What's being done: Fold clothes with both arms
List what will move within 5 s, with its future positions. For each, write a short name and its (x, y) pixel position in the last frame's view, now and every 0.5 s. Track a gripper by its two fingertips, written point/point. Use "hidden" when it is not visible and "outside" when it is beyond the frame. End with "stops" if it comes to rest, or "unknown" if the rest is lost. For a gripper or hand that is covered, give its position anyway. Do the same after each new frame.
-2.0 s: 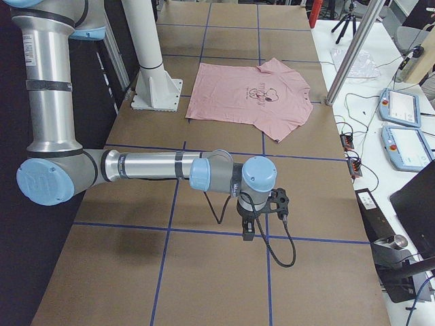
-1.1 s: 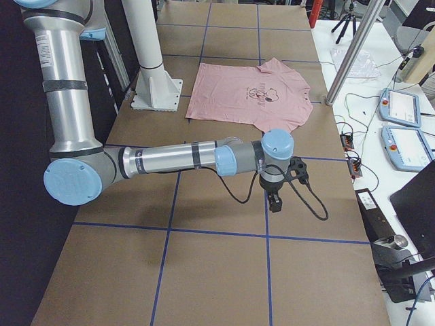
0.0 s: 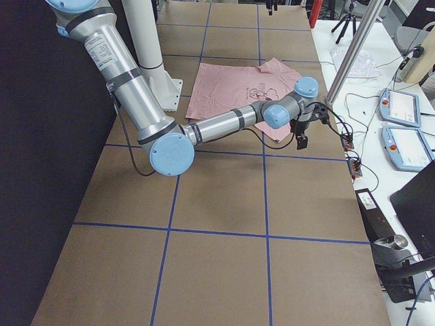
robot's left gripper: (275, 13)/(270, 17) (277, 19)/(274, 24) (278, 20)/(275, 26) (278, 20)/(275, 26) (278, 20)/(275, 26) (278, 20)/(275, 26) (278, 20)/(275, 26) (278, 20)/(275, 26) (278, 20)/(275, 25) (278, 21)/(275, 26) (276, 31)/(274, 36)
robot's right gripper: (292, 133)/(299, 149) (287, 128)/(289, 143) (280, 129)/(282, 143) (278, 133)/(280, 146) (278, 136)/(279, 147) (279, 138)/(279, 143) (280, 132)/(280, 132) (283, 109)/(283, 110) (286, 98)/(286, 98) (286, 95)/(287, 98) (281, 89)/(282, 100)

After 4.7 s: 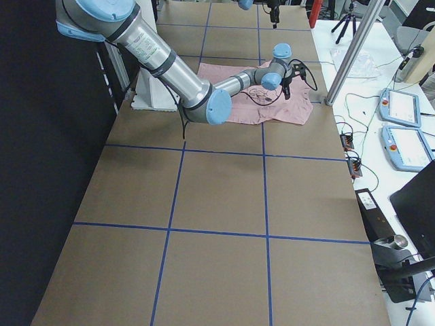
robot's left gripper: (277, 25)/(274, 30) (273, 39)/(273, 45) (274, 49)/(275, 56) (274, 55)/(275, 62) (274, 57)/(275, 63) (274, 59)/(275, 62) (275, 60)/(275, 61) (276, 61)/(276, 61) (280, 74)/(280, 74) (282, 77)/(282, 77) (282, 79)/(282, 79)
robot's right gripper: (285, 92)/(286, 99) (274, 88)/(274, 101) (272, 96)/(272, 108) (271, 100)/(273, 111) stops

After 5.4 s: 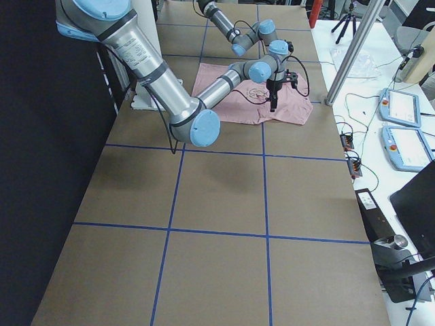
robot's left gripper: (282, 80)/(282, 80) (278, 77)/(282, 82) (268, 71)/(271, 76) (255, 55)/(256, 61) (252, 50)/(252, 56) stops
robot's right gripper: (271, 100)/(272, 112) (269, 100)/(271, 112) (249, 103)/(248, 115) (218, 103)/(214, 115) (199, 105)/(195, 116) (195, 108)/(190, 119) (191, 111)/(187, 121) (191, 113)/(186, 122) (189, 116)/(186, 121) (187, 117)/(187, 118) (190, 112)/(189, 113)

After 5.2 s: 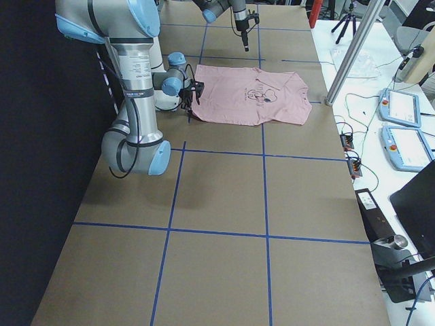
pink T-shirt with cartoon print: (249, 96) (249, 96) (249, 96) (249, 96) (249, 96) (249, 96) (249, 96) (249, 96) (243, 95) (234, 95) (225, 94)
robot's left gripper: (246, 47)/(246, 53) (223, 52)/(225, 57) (207, 61)/(210, 67) (202, 63)/(205, 69) (201, 64)/(204, 70) (201, 65)/(203, 71) (201, 67)/(202, 70) (200, 67)/(200, 69) (199, 67)/(199, 67) (195, 60)/(195, 60) (178, 48)/(178, 48)
robot's right gripper: (190, 112)/(190, 112) (193, 109)/(193, 110) (194, 107)/(194, 107) (194, 106)/(193, 106) (194, 106)/(194, 106) (194, 106)/(194, 107) (195, 106)/(194, 107) (195, 107)/(194, 107) (194, 106)/(194, 106) (186, 103)/(186, 103) (166, 95)/(166, 96)

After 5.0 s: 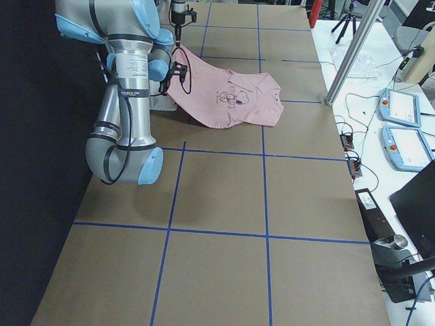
pink T-shirt with cartoon print: (224, 94) (227, 94) (238, 97) (243, 97) (247, 97) (249, 98) stops
robot's left gripper: (178, 48)/(178, 48) (188, 45)/(188, 45) (222, 47)/(222, 47) (242, 52)/(242, 52) (252, 61)/(252, 61) (256, 67)/(256, 67) (257, 68)/(257, 68) (261, 64)/(262, 67) (261, 56)/(263, 63) (259, 52)/(262, 58) (259, 52)/(261, 58)
robot's right gripper: (166, 95)/(166, 95) (190, 90)/(190, 90) (231, 95)/(231, 95) (256, 106)/(256, 106) (272, 113)/(272, 113) (278, 118)/(278, 118) (279, 118)/(279, 118) (279, 113)/(280, 120) (270, 107)/(271, 120) (246, 113)/(243, 127) (236, 118)/(232, 131)

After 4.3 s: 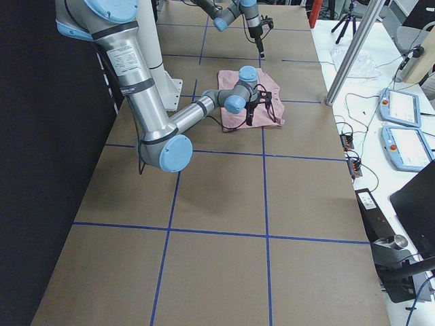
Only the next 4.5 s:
pink T-shirt with cartoon print: (250, 99) (250, 99) (250, 99) (250, 99) (248, 100) (241, 104) (228, 111) (223, 113) (219, 115) (217, 115)
robot's left gripper: (260, 53)/(262, 59) (259, 52)/(261, 58) (258, 52)/(261, 58) (258, 52)/(261, 58) (258, 52)/(261, 58) (258, 52)/(261, 57) (258, 51)/(261, 56) (256, 51)/(258, 56) (235, 61)/(239, 66) (215, 72)/(221, 79)
robot's right gripper: (253, 111)/(251, 125) (238, 116)/(235, 130) (232, 119)/(229, 132) (230, 122)/(227, 132) (226, 128)/(226, 129) (211, 128)/(211, 128) (180, 124)/(179, 124) (180, 111)/(178, 118) (213, 94)/(209, 109) (227, 93)/(223, 108)

